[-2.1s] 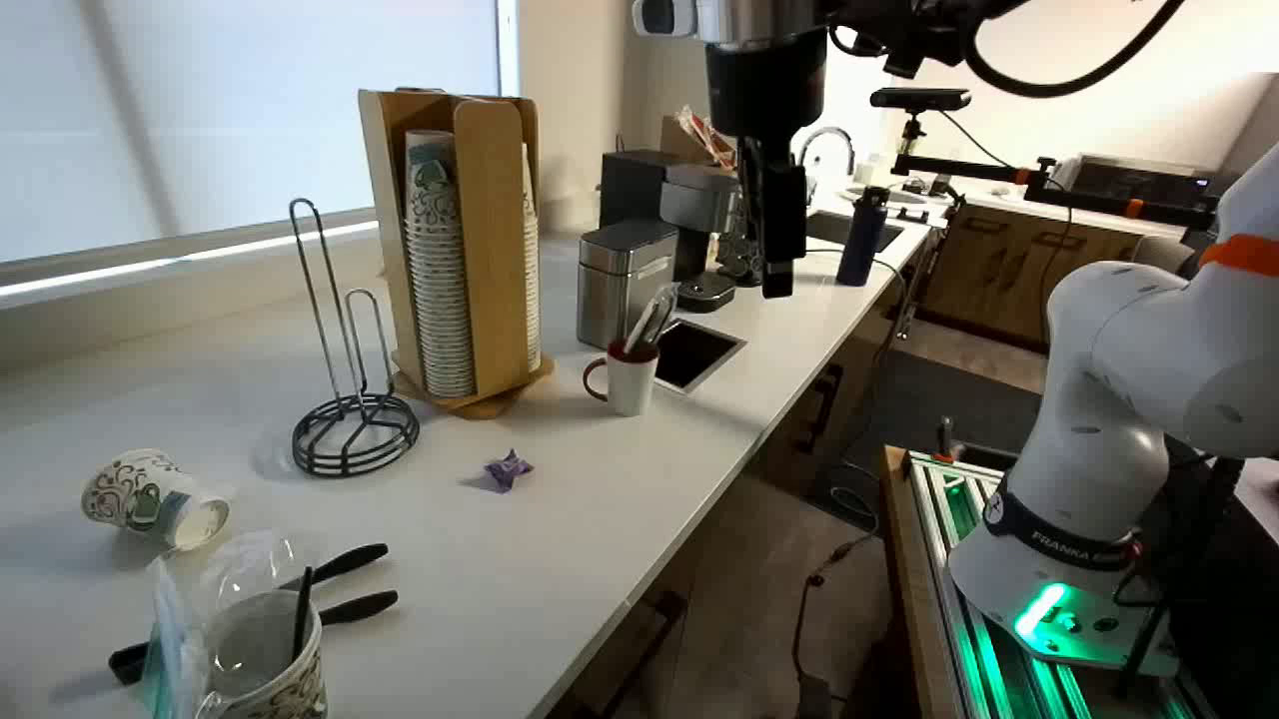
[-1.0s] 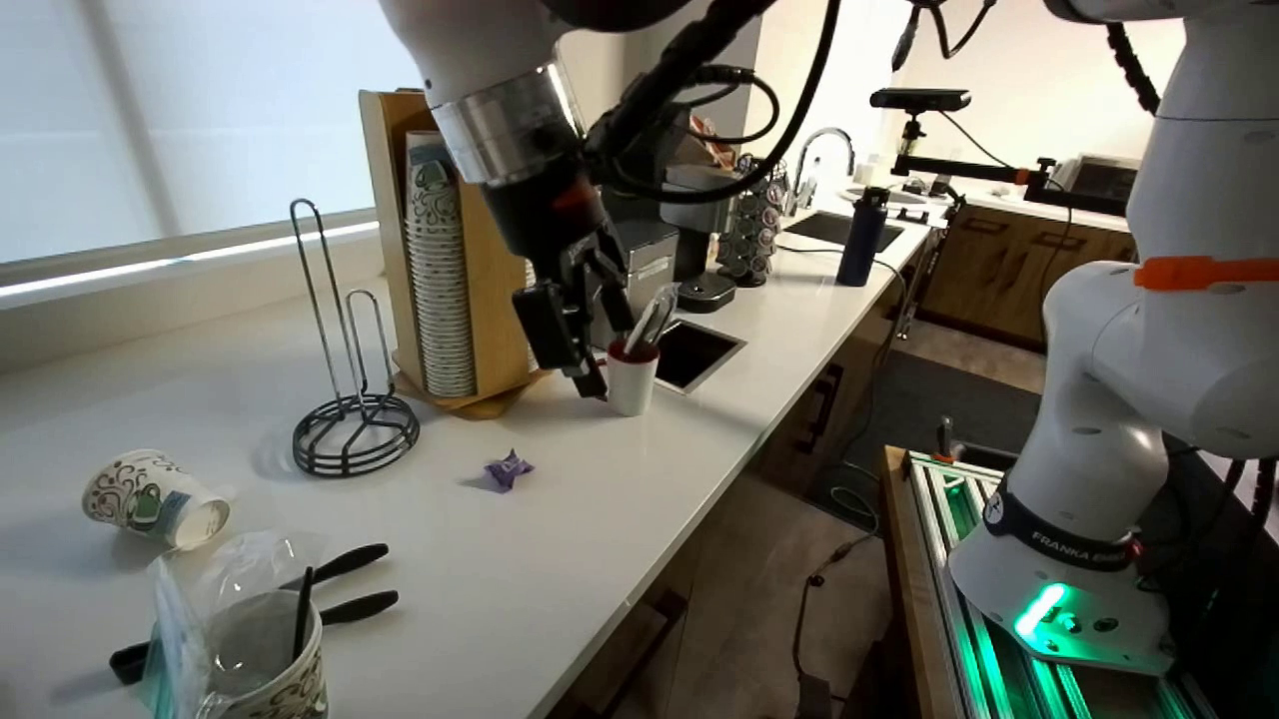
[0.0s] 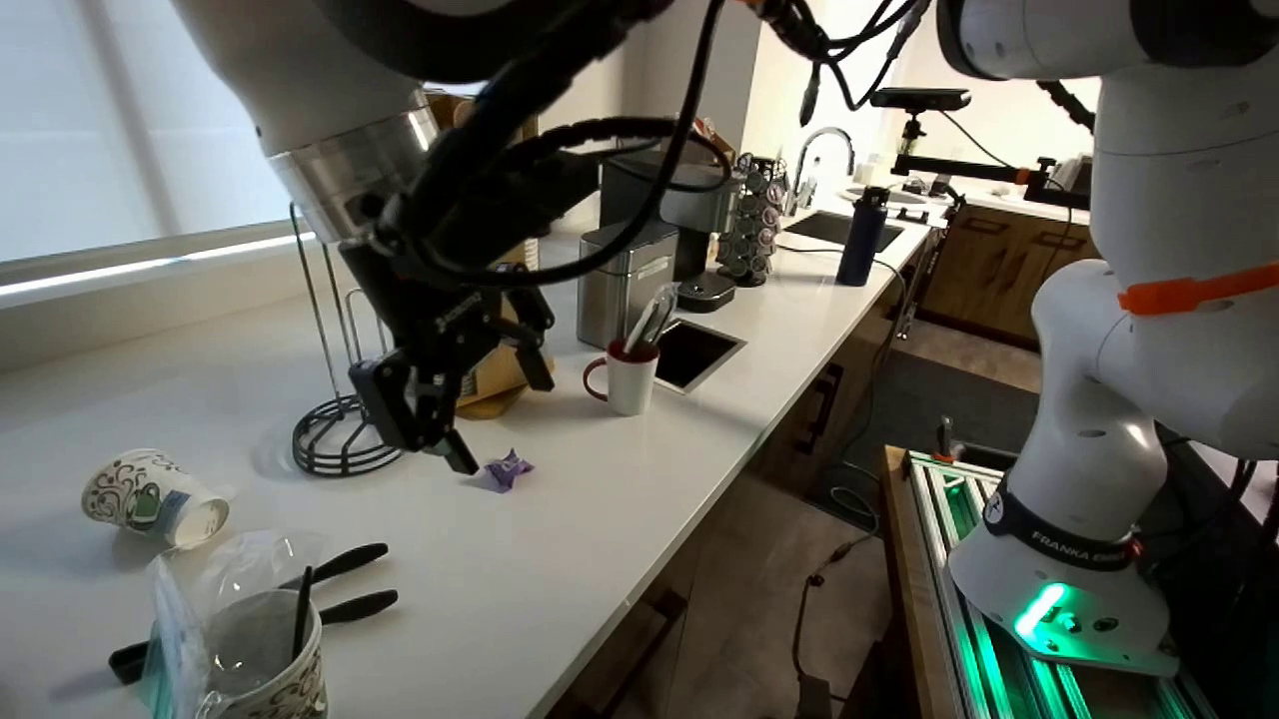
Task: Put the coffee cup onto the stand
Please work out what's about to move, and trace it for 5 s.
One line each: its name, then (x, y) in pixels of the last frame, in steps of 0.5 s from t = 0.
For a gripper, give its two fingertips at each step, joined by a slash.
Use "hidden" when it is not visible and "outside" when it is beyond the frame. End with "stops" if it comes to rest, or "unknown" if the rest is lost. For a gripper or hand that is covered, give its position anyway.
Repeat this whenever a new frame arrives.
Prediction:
gripper: (541, 388)/(472, 462) (516, 402)/(441, 481) (456, 416)/(357, 477) (439, 378)/(360, 429) (400, 379)/(323, 407) (389, 386)/(312, 410) (296, 393)/(200, 417) (289, 393)/(195, 418) (289, 433)/(210, 468) (281, 434)/(202, 468) (263, 465)/(188, 505)

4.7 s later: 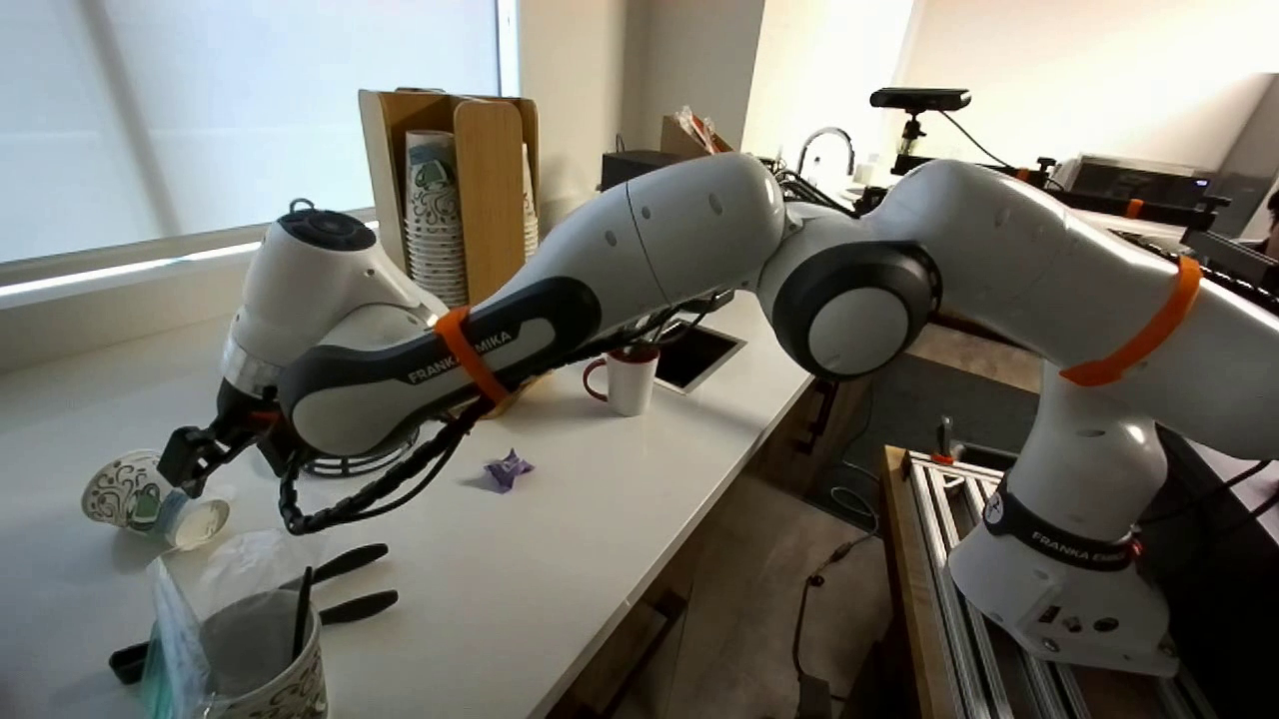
patterned paper coffee cup: (152, 499) (152, 499) (152, 499) (152, 499) (155, 496) (150, 478) (134, 446) (62, 381) (15, 272) (2, 100) (130, 16)
gripper: (274, 452)/(196, 489) (243, 466)/(166, 510) (231, 467)/(154, 516) (234, 470)/(159, 519) (240, 477)/(167, 525) (227, 490)/(184, 518) (209, 456)/(165, 481) (146, 400)/(89, 413) (75, 294)/(7, 277) outside outside

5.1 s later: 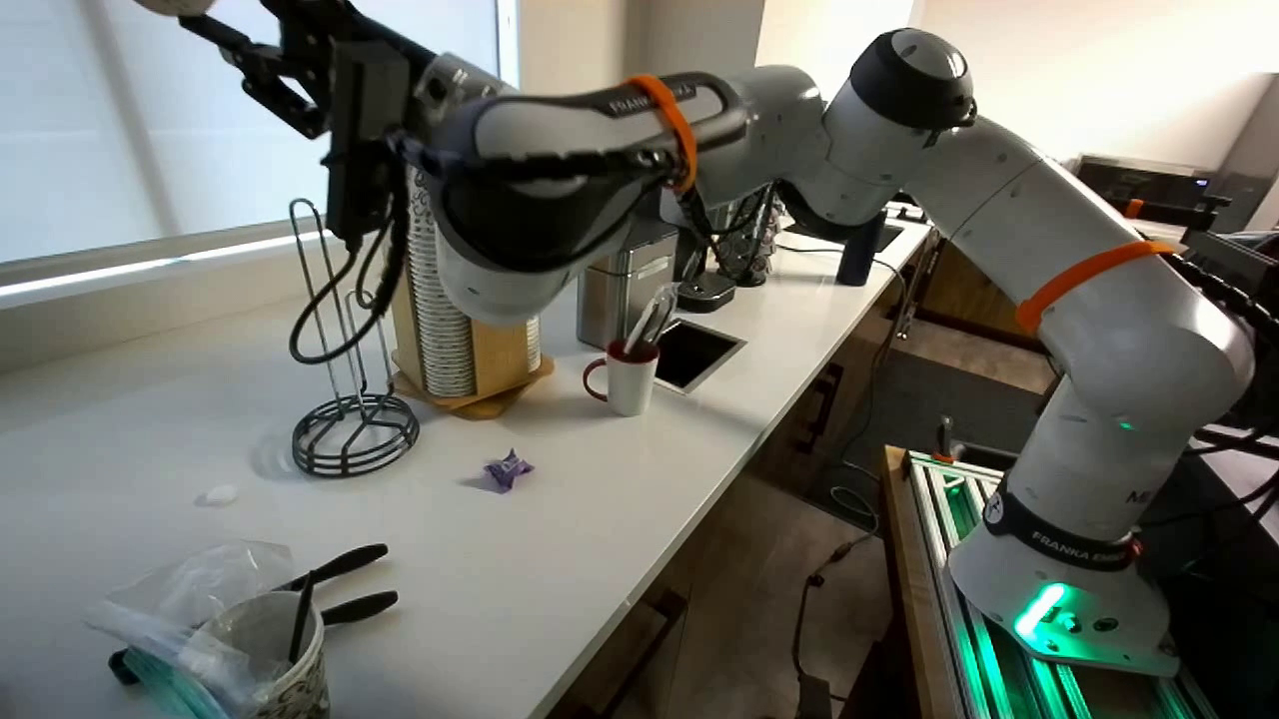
patterned paper coffee cup: (174, 0) (209, 21) (240, 17) (237, 30) (244, 31) (252, 32) (256, 36) (261, 58) (284, 109) (289, 147) (322, 180)
gripper: (184, 11)/outside (226, 61)/outside (240, 56)/outside (228, 39)/outside (238, 34)/outside (241, 37)/outside (249, 24)/outside (252, 31)/outside (278, 97)/(311, 70) (283, 121)/(316, 96) (311, 154)/(344, 127)

